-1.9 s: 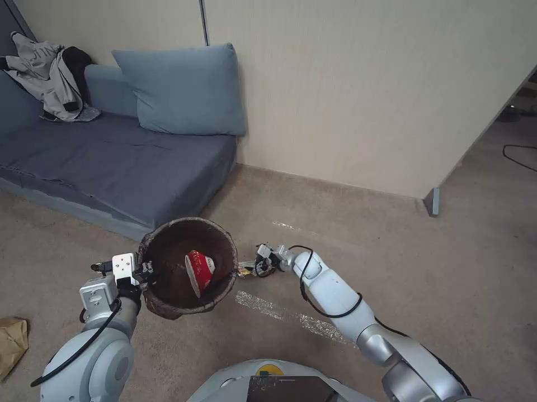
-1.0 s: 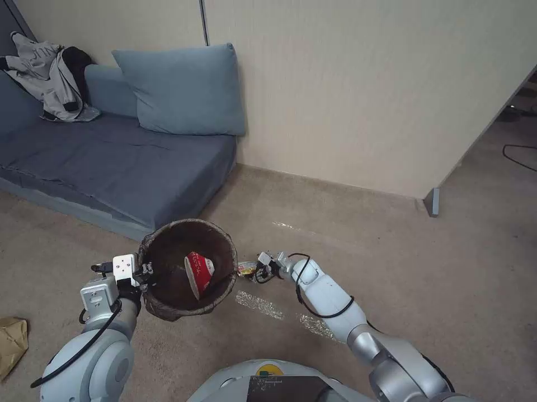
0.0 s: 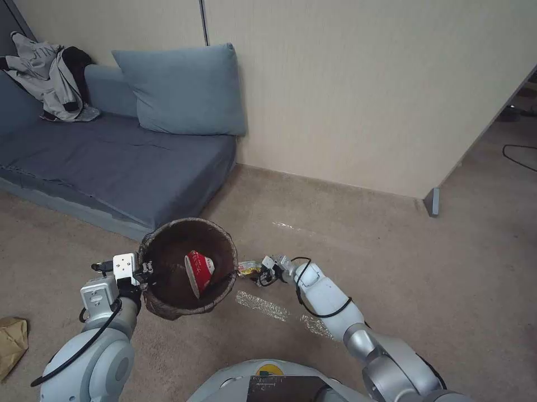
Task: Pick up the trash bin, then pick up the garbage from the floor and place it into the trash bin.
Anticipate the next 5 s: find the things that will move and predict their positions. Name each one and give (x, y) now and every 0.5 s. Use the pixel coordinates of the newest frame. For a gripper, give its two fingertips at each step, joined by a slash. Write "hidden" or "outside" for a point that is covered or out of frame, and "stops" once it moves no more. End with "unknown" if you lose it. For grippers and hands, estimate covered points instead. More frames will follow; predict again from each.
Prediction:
yellow and silver snack wrapper: (244, 269) (245, 269) (247, 264) (258, 240) (268, 217) (246, 208) (204, 224) (185, 242) (182, 249) (180, 256) (183, 271)
robot's right gripper: (261, 261)/(249, 281) (258, 267)/(252, 276) (257, 266)/(257, 266) (267, 247)/(267, 247) (287, 218)/(287, 218) (258, 204)/(258, 204) (215, 222)/(215, 223) (199, 243)/(199, 243) (197, 250)/(197, 251) (198, 242)/(189, 259) (204, 234)/(185, 270)

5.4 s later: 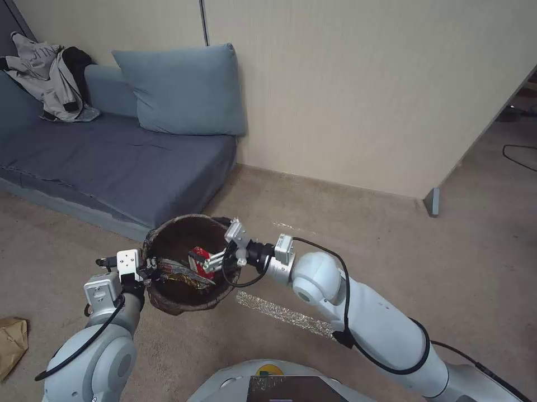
brown paper bag: (5, 348) (5, 348) (5, 348) (5, 348) (5, 348) (6, 347) (9, 343) (22, 331) (45, 310) (67, 292) (88, 278)
robot's right gripper: (210, 223)/(187, 257) (257, 191)/(230, 212) (310, 202)/(279, 215) (342, 224)/(306, 230) (360, 237)/(322, 238) (367, 234)/(327, 235) (369, 233)/(329, 234) (366, 233)/(326, 235) stops

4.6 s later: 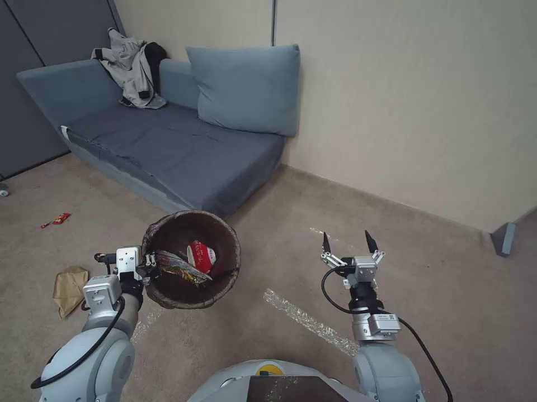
brown paper bag: (71, 289) (92, 275) (112, 260) hidden hidden hidden hidden (213, 213) (232, 212) (251, 211) (266, 210)

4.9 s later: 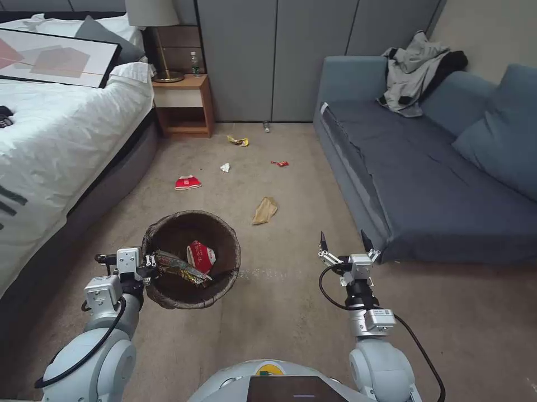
brown lined trash bin: (191, 260) (190, 258) (189, 256) (189, 256) (189, 256) (190, 256) (190, 256) (190, 256) (188, 256) (182, 257) (172, 257)
yellow and silver snack wrapper: (181, 267) (180, 265) (179, 263) (179, 263) (179, 263) (179, 263) (179, 263) (179, 263) (177, 263) (172, 264) (163, 265)
crushed red paper cup: (201, 257) (199, 255) (198, 253) (198, 253) (198, 253) (199, 253) (200, 253) (199, 253) (198, 253) (191, 254) (183, 255)
brown paper bag: (265, 210) (268, 210) (268, 211) (268, 216) (268, 226) (269, 238) (269, 250) (270, 265) (271, 276) stops
robot's left gripper: (150, 243)/(152, 243) (149, 241)/(151, 240) (148, 240)/(150, 240) (148, 240)/(150, 240) (148, 240)/(150, 240) (149, 239)/(150, 239) (150, 240)/(151, 240) (149, 240)/(151, 240) (148, 240)/(149, 239) (140, 241)/(141, 240) (128, 242)/(130, 242)
robot's right gripper: (360, 233)/(322, 234) (363, 232)/(325, 232) (366, 233)/(327, 233) (366, 233)/(327, 234) (366, 233)/(327, 234) (365, 233)/(327, 234) (363, 233)/(325, 234) (362, 233)/(324, 234) (362, 234)/(324, 235) (349, 222)/(315, 226) (318, 224)/(289, 228)

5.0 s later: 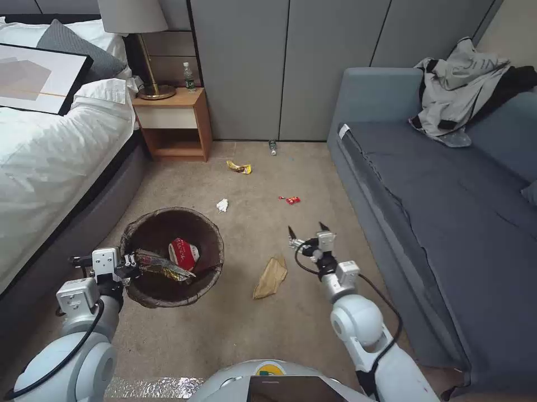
brown lined trash bin: (172, 257) (173, 259) (175, 260) (176, 259) (178, 258) (178, 258) (179, 258) (179, 258) stops
yellow and silver snack wrapper: (163, 265) (164, 267) (165, 267) (167, 266) (168, 266) (169, 265) (169, 265) (170, 265) stops
brown paper bag: (271, 278) (271, 278) (271, 278) (271, 278) (271, 278) (271, 278) (271, 278) (271, 278) (271, 278) (272, 277) (271, 262)
robot's left gripper: (128, 242)/(130, 242) (129, 243)/(131, 243) (131, 244)/(133, 243) (133, 243)/(135, 243) (134, 242)/(136, 242) (136, 242)/(138, 242) (137, 243)/(138, 242) (137, 242)/(139, 242) stops
robot's right gripper: (318, 224)/(289, 228) (293, 235)/(267, 239) (288, 251)/(263, 254) (289, 258)/(265, 261) (286, 263)/(262, 266) (284, 264)/(260, 266) (283, 269)/(259, 270) (280, 271)/(257, 271) (274, 273)/(264, 273) (270, 274)/(270, 274) (273, 269)/(273, 269)

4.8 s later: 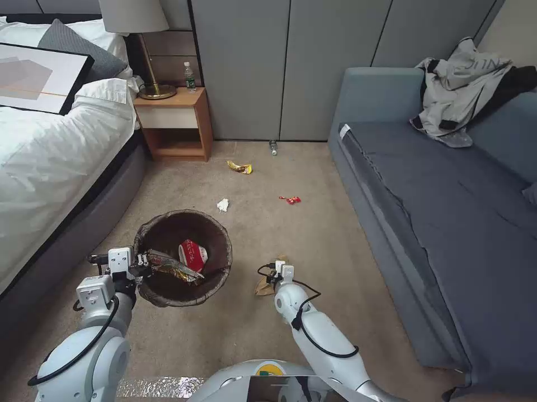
brown lined trash bin: (183, 258) (184, 260) (184, 262) (185, 264) (188, 266) (190, 269) (190, 267) (189, 265) stops
yellow and silver snack wrapper: (174, 265) (174, 268) (175, 270) (176, 272) (179, 276) (180, 277) (181, 276) (178, 275) (177, 273) stops
crushed red paper cup: (193, 255) (193, 258) (194, 260) (194, 262) (197, 266) (199, 269) (200, 267) hidden hidden hidden hidden
brown paper bag: (273, 276) (268, 243) (263, 210) (248, 187) (193, 203) (192, 224) (198, 258) (193, 261) (193, 260) stops
robot's left gripper: (142, 242)/(143, 242) (142, 241)/(143, 241) (141, 243)/(143, 242) (146, 246)/(147, 246) (149, 248)/(151, 248) (152, 250)/(153, 250) (153, 249)/(154, 248) (151, 247)/(153, 247) stops
robot's right gripper: (271, 274)/(271, 274) (278, 241)/(278, 241) (275, 207)/(275, 207) (260, 182)/(260, 182) (205, 203)/(205, 203) (201, 224)/(201, 224) (200, 231)/(194, 236) (215, 224)/(192, 244) (248, 202)/(220, 218) (304, 193)/(275, 201) (325, 217)/(293, 223)

